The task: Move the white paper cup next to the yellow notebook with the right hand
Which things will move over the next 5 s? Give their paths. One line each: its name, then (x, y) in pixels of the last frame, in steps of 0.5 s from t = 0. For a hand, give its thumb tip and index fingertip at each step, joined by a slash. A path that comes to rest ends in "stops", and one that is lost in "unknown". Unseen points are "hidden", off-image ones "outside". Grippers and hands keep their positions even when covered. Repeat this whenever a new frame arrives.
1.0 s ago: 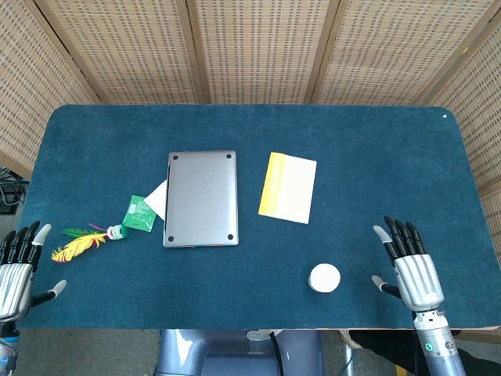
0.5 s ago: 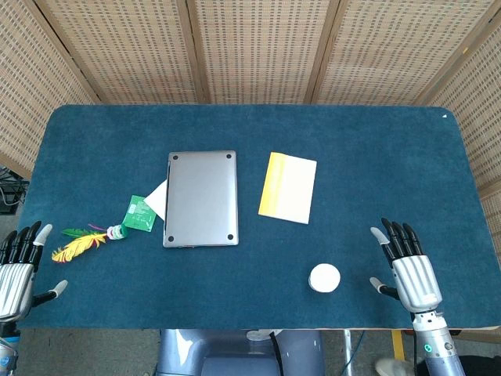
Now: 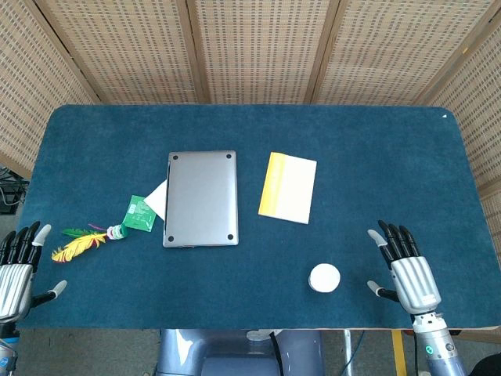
white paper cup: (324, 278) (324, 278) (324, 278) (324, 278) (323, 278) (315, 269) (305, 246) (307, 235) (316, 233) (326, 233) (326, 233)
right robot hand: (369, 283)/(369, 231) (342, 301)/(331, 248) (328, 302)/(315, 258) (324, 297)/(313, 261) (321, 294)/(313, 264) (313, 282)/(308, 255) (302, 258)/(302, 232) (303, 244)/(306, 220) (314, 244)/(317, 216) (331, 246)/(335, 209) (321, 250)/(320, 213)

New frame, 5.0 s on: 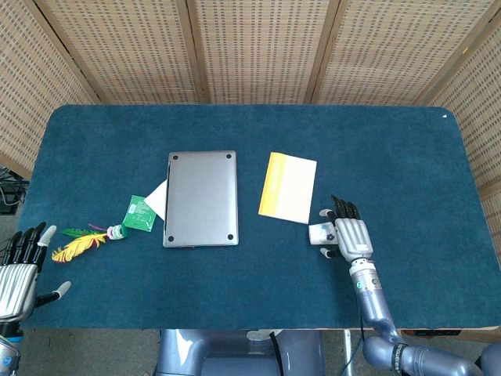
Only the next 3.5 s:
white paper cup: (326, 233) (326, 233) (326, 235) (311, 235) (307, 234) (307, 235) (312, 238) (322, 237)
right robot hand: (321, 250)/(320, 213) (316, 248)/(315, 220) (315, 248)/(313, 223) (302, 246)/(305, 222) (296, 243)/(302, 221) (296, 242)/(304, 220) (303, 243)/(313, 222) (315, 243)/(323, 219)

